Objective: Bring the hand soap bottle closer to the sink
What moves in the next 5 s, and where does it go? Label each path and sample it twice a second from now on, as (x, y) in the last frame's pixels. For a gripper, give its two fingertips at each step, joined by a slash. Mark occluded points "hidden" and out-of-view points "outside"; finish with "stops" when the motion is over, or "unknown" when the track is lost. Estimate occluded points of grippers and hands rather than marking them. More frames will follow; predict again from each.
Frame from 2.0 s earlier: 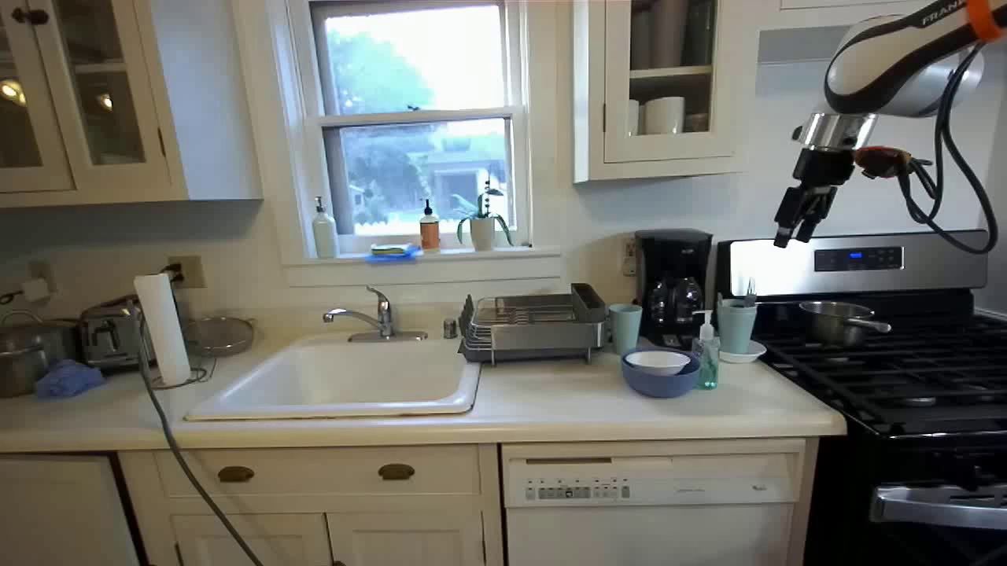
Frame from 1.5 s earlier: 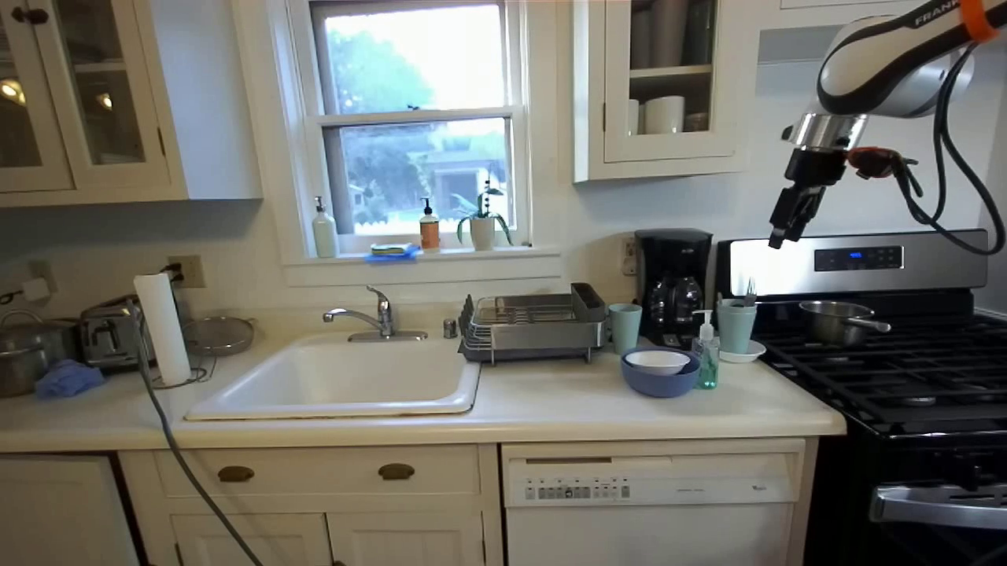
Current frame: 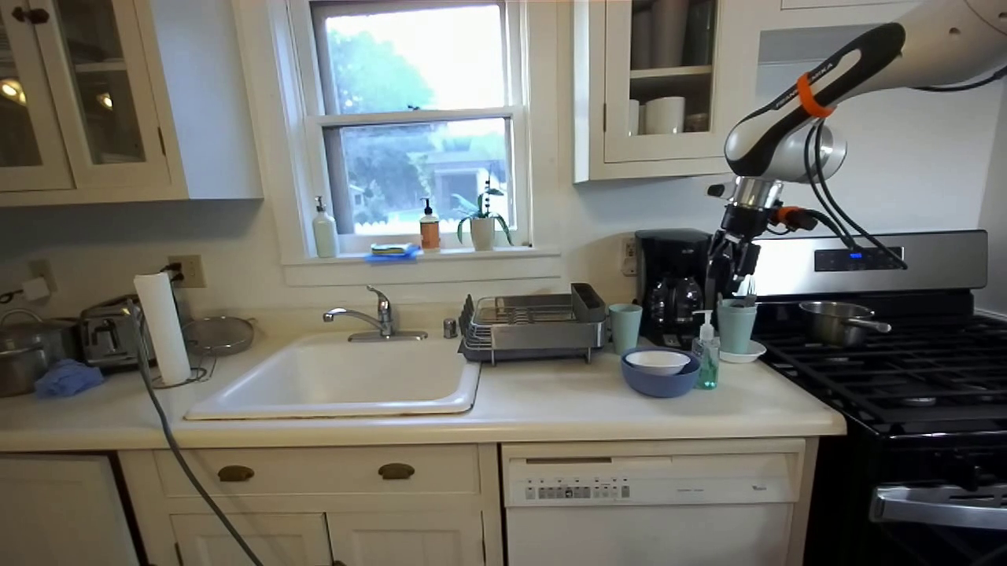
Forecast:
clear pump bottle of green hand soap: (707, 355) (707, 355) (707, 355) (707, 355) (704, 353) (705, 327) (690, 299) (641, 302) (587, 310) (557, 315) (553, 317)
gripper: (713, 279)/(731, 291) (703, 298)/(721, 312) (701, 311)/(717, 327) (699, 322)/(712, 334) (702, 331)/(707, 336) (710, 305)/(715, 309) (698, 270)/(704, 273) (638, 276)/(641, 280) (578, 280)/(578, 284) (566, 284)/(565, 288) (562, 287)/(562, 292)

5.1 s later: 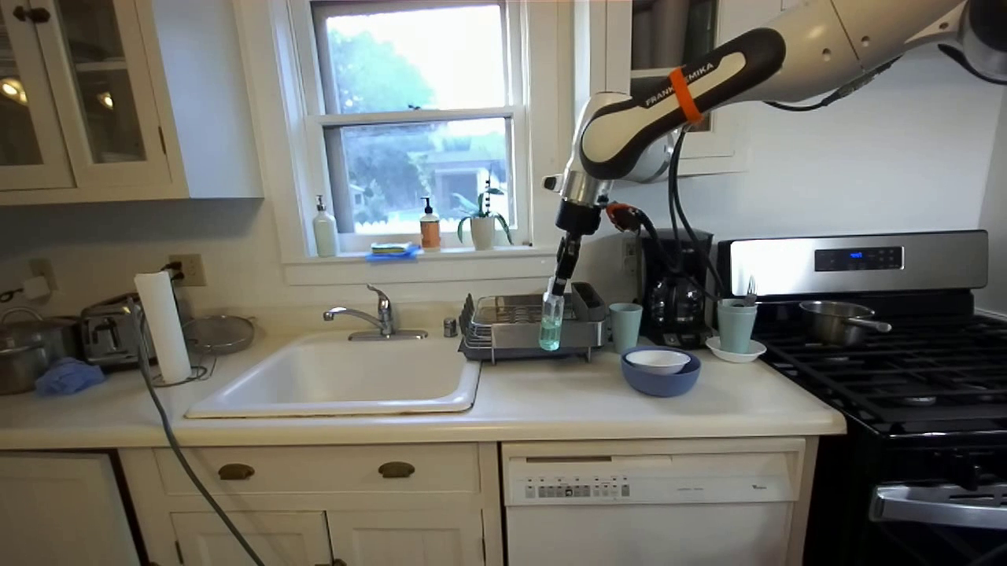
clear pump bottle of green hand soap: (552, 318) (528, 331) (511, 344) (512, 351) (516, 357) stops
gripper: (556, 290)/(556, 294) (530, 302)/(529, 307) (516, 317)/(515, 322) (516, 327)/(513, 332) (520, 332)/(517, 337) (523, 322)/(516, 332) (539, 297)/(528, 303) (566, 278)/(552, 281) (590, 272)/(569, 276) (651, 267)/(627, 274) (712, 265)/(687, 273)

